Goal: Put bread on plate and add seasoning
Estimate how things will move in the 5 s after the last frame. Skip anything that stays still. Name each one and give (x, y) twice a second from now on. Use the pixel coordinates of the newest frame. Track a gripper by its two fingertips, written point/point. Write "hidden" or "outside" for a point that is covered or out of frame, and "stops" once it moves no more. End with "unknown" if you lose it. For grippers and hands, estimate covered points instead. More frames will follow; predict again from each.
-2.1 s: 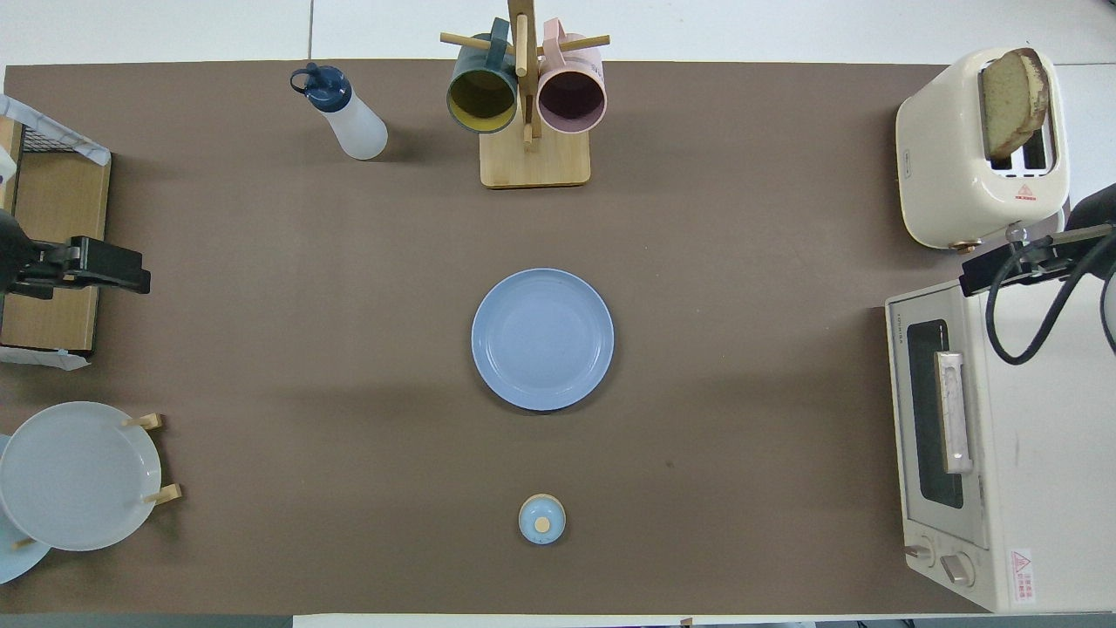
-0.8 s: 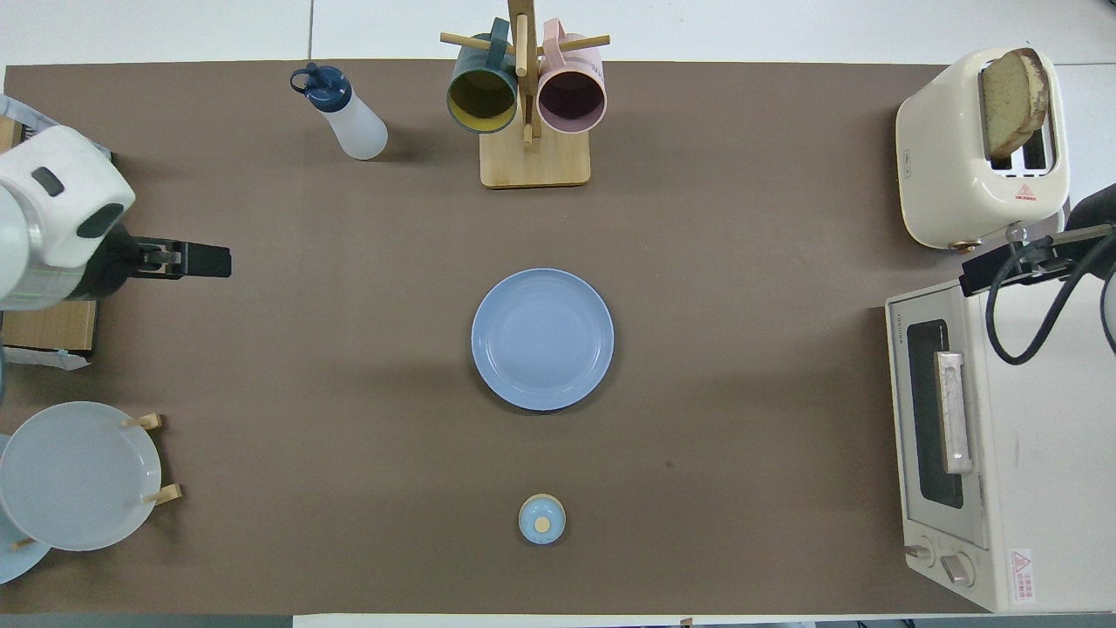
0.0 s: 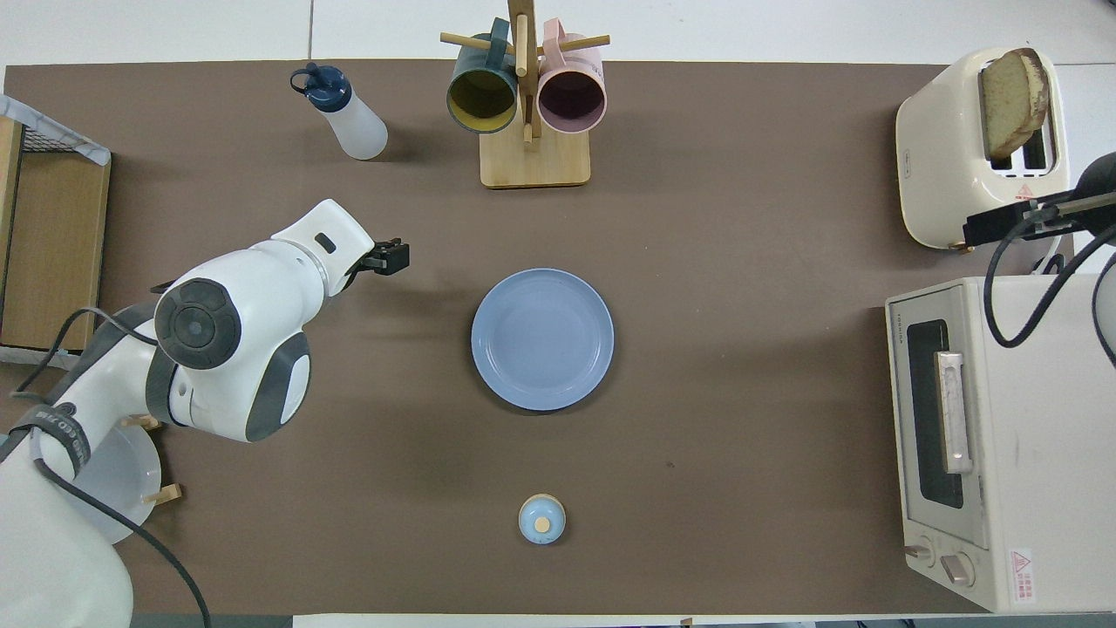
slice of bread: (1011, 106) (1011, 106) (1011, 106) (1013, 107) (1012, 110) (943, 132) (763, 178) (573, 285) (531, 316) (506, 330) (517, 329)
seasoning bottle with blue cap: (347, 115) (347, 115) (347, 115) (347, 115) (347, 115) (347, 115) (345, 114) (345, 113) (345, 110) (330, 103) (302, 120)
robot's left gripper: (395, 239)/(333, 235) (377, 185)/(316, 185) (389, 158)/(328, 159) (381, 133)/(320, 135) (378, 114)/(316, 118) (379, 115)/(318, 119) (376, 108)/(315, 112) (376, 105)/(315, 110) (364, 102)/(331, 105) (351, 97)/(323, 99) (313, 110)/(282, 107)
robot's right gripper: (1063, 210)/(971, 226) (1066, 108)/(976, 125) (1065, 101)/(981, 114) (1046, 91)/(1017, 97) (1053, 96)/(1045, 98) (1018, 84)/(1012, 86) (795, 138)/(789, 141) (580, 264)/(575, 266) (527, 310)/(522, 311) (515, 314)/(510, 315) (518, 318)/(513, 318)

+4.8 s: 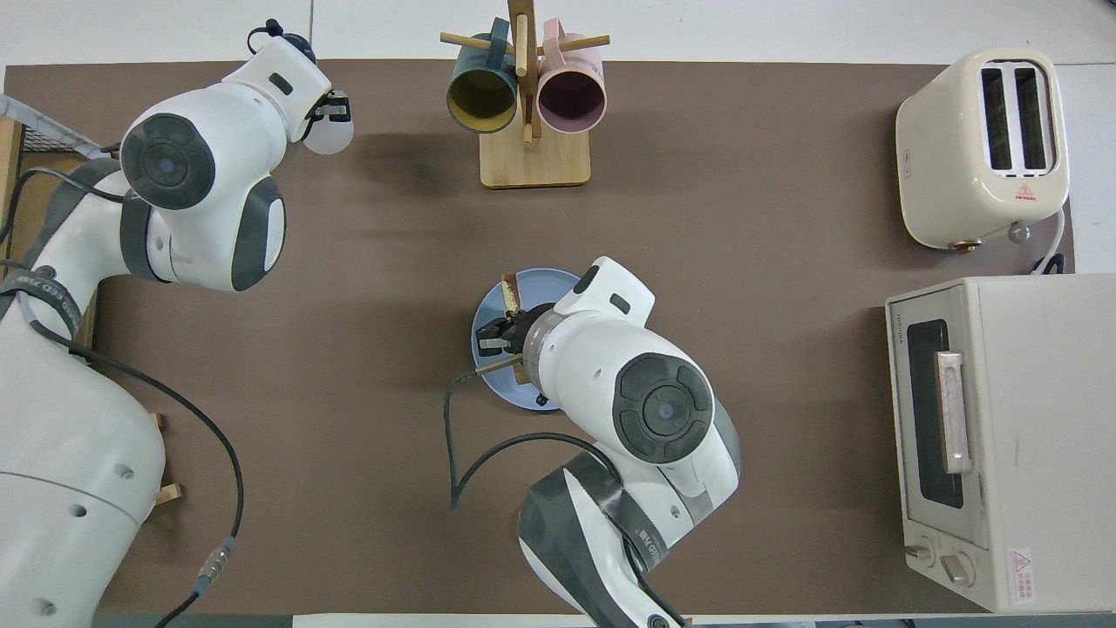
slice of bread: (516, 328) (520, 331) (540, 325) (557, 325) (558, 327) (560, 329) (560, 330) (560, 330) (560, 330) hidden hidden
seasoning bottle with blue cap: (309, 94) (291, 163) (251, 265) (223, 334) (237, 349) (278, 364) (297, 375) (300, 377) stops
robot's left gripper: (327, 93)/(297, 93) (310, 171)/(278, 161) (266, 288)/(242, 262) (234, 358)/(220, 326) (243, 376)/(230, 344) (281, 388)/(272, 354) (305, 396)/(300, 360) (306, 396)/(302, 360) stops
robot's right gripper: (518, 317)/(513, 318) (531, 321)/(525, 322) (564, 320)/(559, 320) (596, 318)/(590, 318) (615, 315)/(573, 318) (625, 306)/(558, 310) (590, 316)/(519, 297) (501, 389)/(440, 371) (454, 393)/(389, 370) (402, 377)/(339, 348) (395, 370)/(337, 341)

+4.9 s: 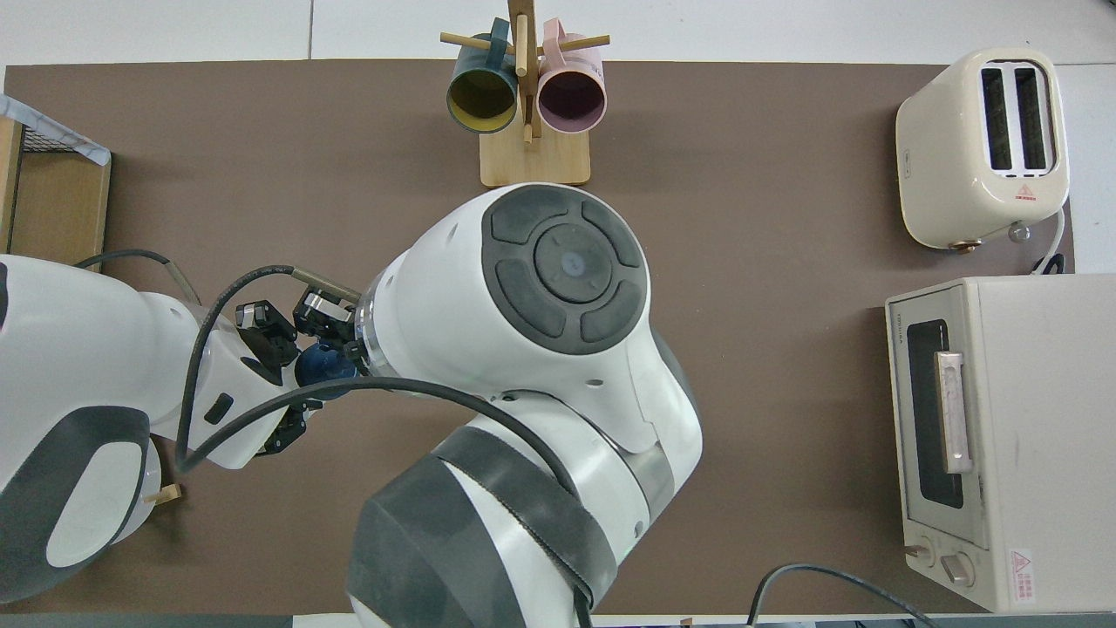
seasoning bottle with blue cap: (305, 382) (305, 382) (307, 384) (308, 385) (318, 370) (328, 358) (333, 372) (330, 388) (330, 382) (366, 372) (420, 360)
robot's left gripper: (312, 401)/(308, 365) (312, 401)/(308, 365) (312, 402)/(309, 366) (313, 404)/(310, 368) (318, 399)/(313, 363) (327, 383)/(320, 347) (324, 405)/(317, 369) (315, 413)/(309, 377) (311, 402)/(302, 367) (380, 377)/(371, 345) (431, 369)/(427, 338)
robot's right gripper: (397, 371)/(336, 341) (389, 368)/(340, 344) (380, 366)/(345, 348) (360, 365)/(347, 359) (367, 355)/(355, 348) (393, 319)/(382, 310) (419, 273)/(412, 265) (467, 295)/(418, 252) (678, 283)/(594, 251) (875, 258)/(782, 258) (973, 284)/(882, 285)

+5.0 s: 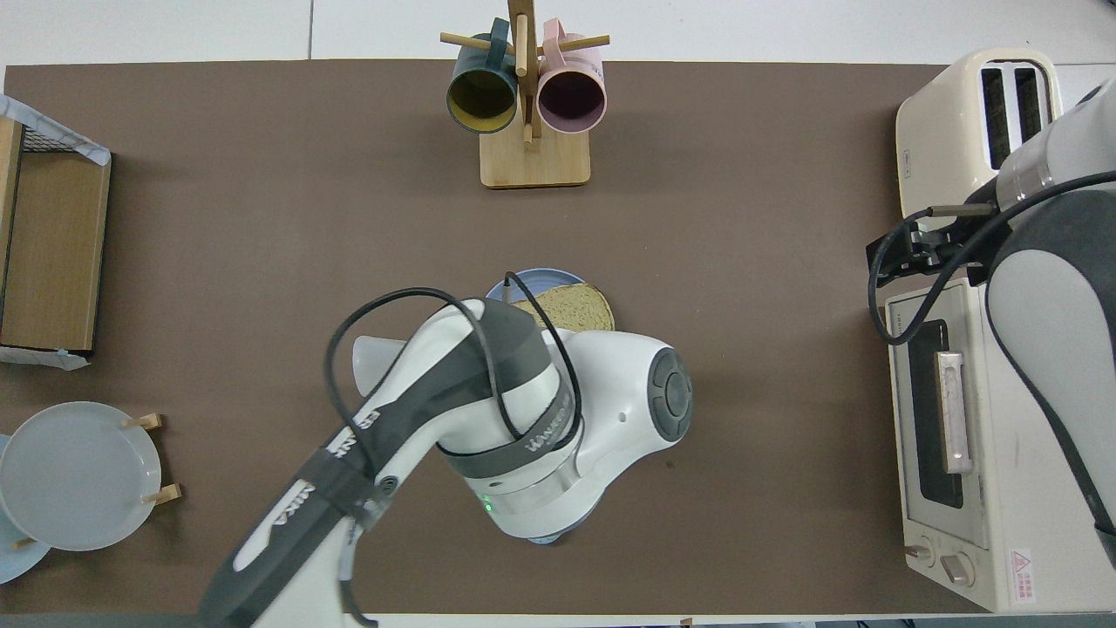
seasoning bottle with blue cap: (418, 361) (430, 351) (446, 339) (478, 321) (464, 303) (462, 300) (474, 313) (445, 298) (368, 284) hidden (270, 134)
robot's left gripper: (426, 371)/(421, 339) (429, 350)/(429, 319) (437, 326)/(443, 297) (473, 329)/(483, 301) (431, 294)/(440, 266) (463, 313)/(474, 286) (460, 319)/(471, 291) (427, 301)/(435, 273) (363, 289)/(356, 258) (276, 230)/(242, 206) (289, 140)/(253, 135)
robot's right gripper: (969, 277)/(878, 278) (991, 284)/(901, 288) (1015, 267)/(922, 277) (1021, 271)/(928, 281) (1032, 273)/(939, 283) (1044, 274)/(951, 283) stops

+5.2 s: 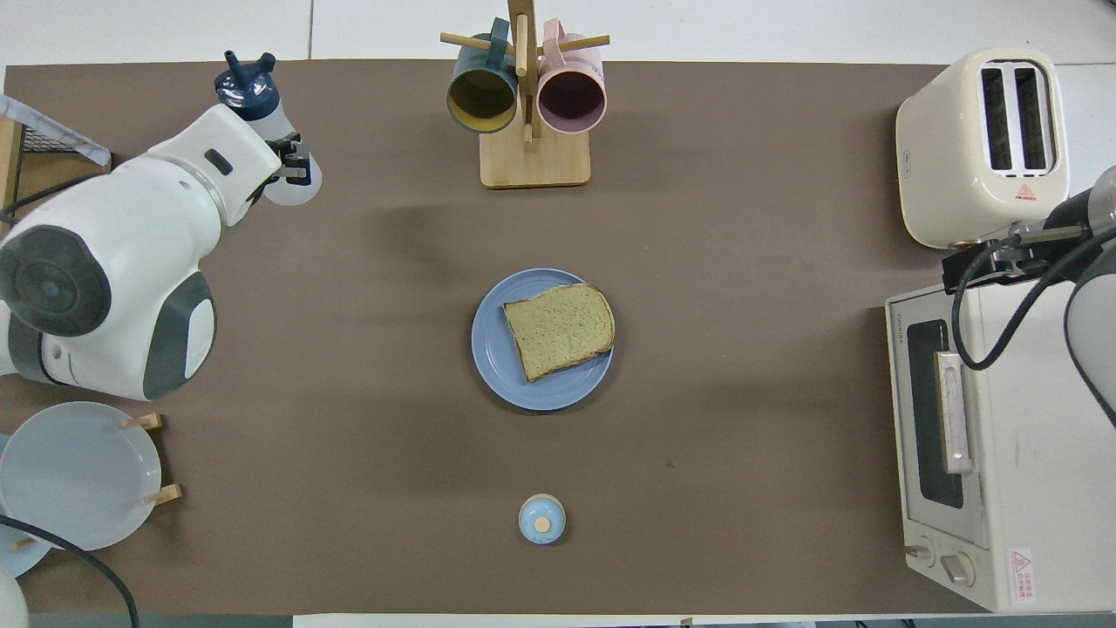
seasoning bottle with blue cap: (270, 134) (321, 152) (338, 164) (336, 151) stops
robot's left gripper: (299, 140)/(266, 137) (339, 148)/(310, 146) (349, 150)/(322, 148) (351, 141)/(325, 138) (348, 140)/(324, 137) (361, 147)/(304, 140) (360, 159)/(300, 152) (367, 227)/(306, 218) (430, 254)/(360, 249) (336, 241)/(247, 234) (127, 284)/(24, 270)

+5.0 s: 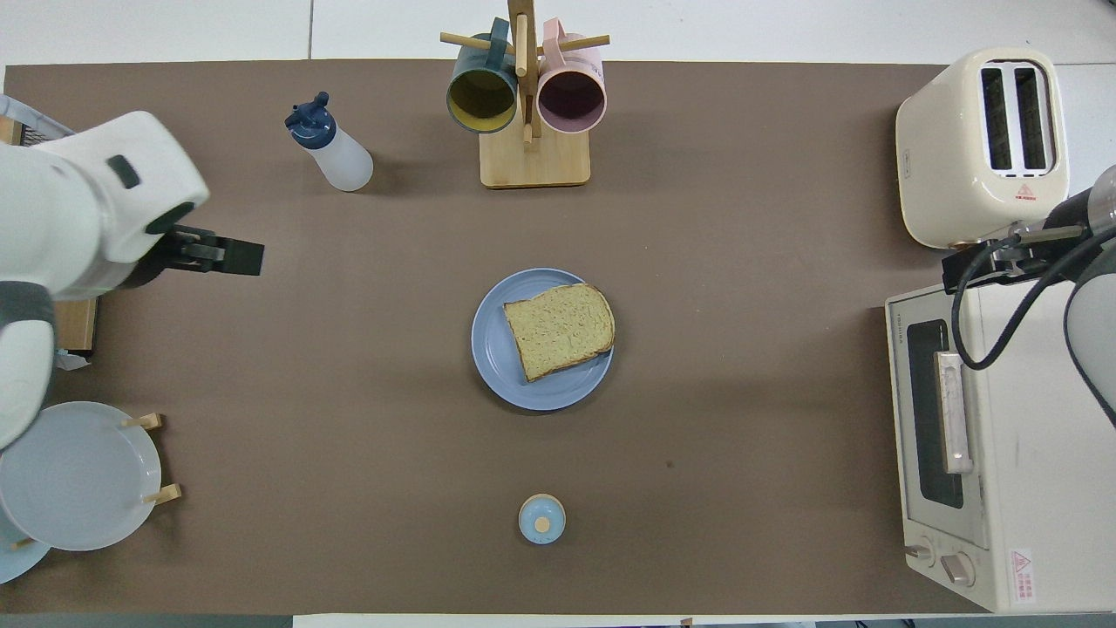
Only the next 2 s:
robot's left gripper: (138, 279)/(35, 264) (52, 302)/outside (26, 298)/outside (93, 286)/outside (83, 303)/outside

